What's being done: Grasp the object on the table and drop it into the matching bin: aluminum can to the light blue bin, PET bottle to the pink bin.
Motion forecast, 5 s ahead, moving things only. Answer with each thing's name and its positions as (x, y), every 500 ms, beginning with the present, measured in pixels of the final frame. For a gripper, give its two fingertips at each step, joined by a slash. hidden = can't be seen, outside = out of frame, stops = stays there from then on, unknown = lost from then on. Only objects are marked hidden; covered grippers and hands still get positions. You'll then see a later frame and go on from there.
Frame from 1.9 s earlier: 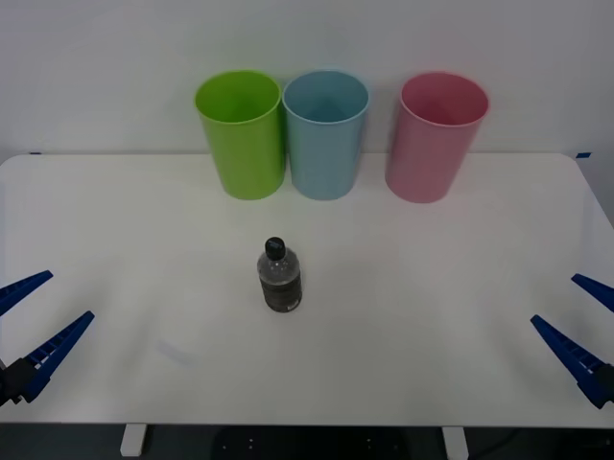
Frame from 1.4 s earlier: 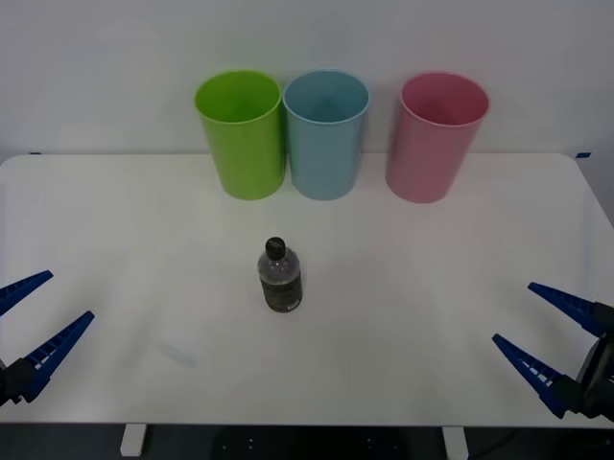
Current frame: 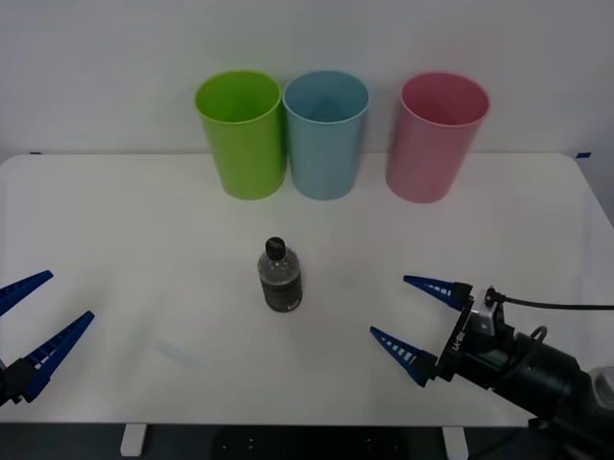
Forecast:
PET bottle with black cap and dark label: (279, 277) (279, 277) (279, 277) (279, 277) (279, 277) (279, 277) (279, 277) (278, 278) (281, 275) (303, 255) (361, 215)
robot's right gripper: (372, 326)/(402, 279) (343, 315)/(376, 271) (318, 307)/(353, 264) (293, 303)/(329, 261) (274, 298)/(308, 257) (258, 297)/(294, 256) (251, 297)/(287, 256) (264, 282)/(275, 270) (268, 277)/(275, 270) (295, 252)/(302, 245) (348, 217)/(355, 212)

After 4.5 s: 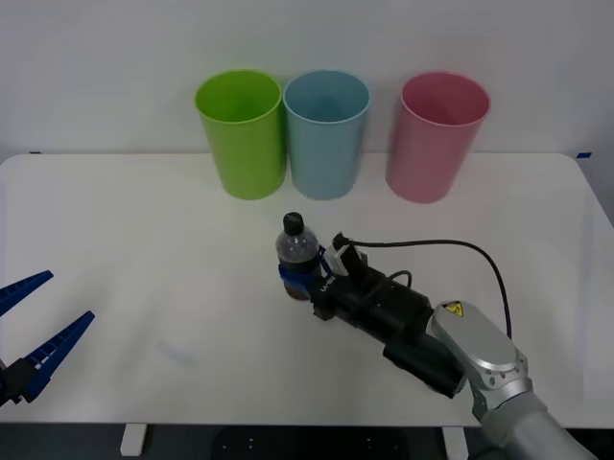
PET bottle with black cap and dark label: (298, 258) (360, 217) (386, 183) (410, 138) (445, 84) (469, 50) (489, 22) (482, 26) (473, 35) (458, 66) (441, 118)
robot's right gripper: (291, 255)/(299, 248) (345, 220)/(353, 214) (370, 184)/(378, 179) (391, 138)/(399, 134) (422, 85)/(431, 82) (458, 33)/(467, 31) (468, 20)/(478, 17) (463, 24)/(473, 22) (458, 30)/(468, 28) (437, 34)/(485, 24) (430, 33)/(483, 21)

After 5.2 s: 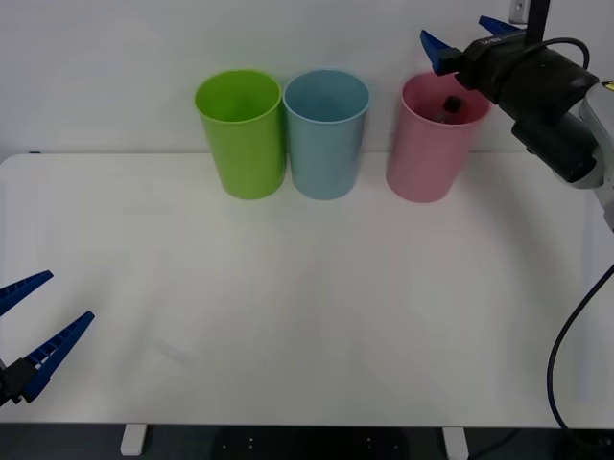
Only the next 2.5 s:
PET bottle with black cap and dark label: (435, 139) (431, 143) (428, 146) (425, 146) stops
robot's right gripper: (425, 32)/(478, 20) (412, 51)/(465, 34) (405, 114)/(457, 88) (425, 182)/(475, 149) (458, 234)/(505, 189) (490, 286)/(531, 235)

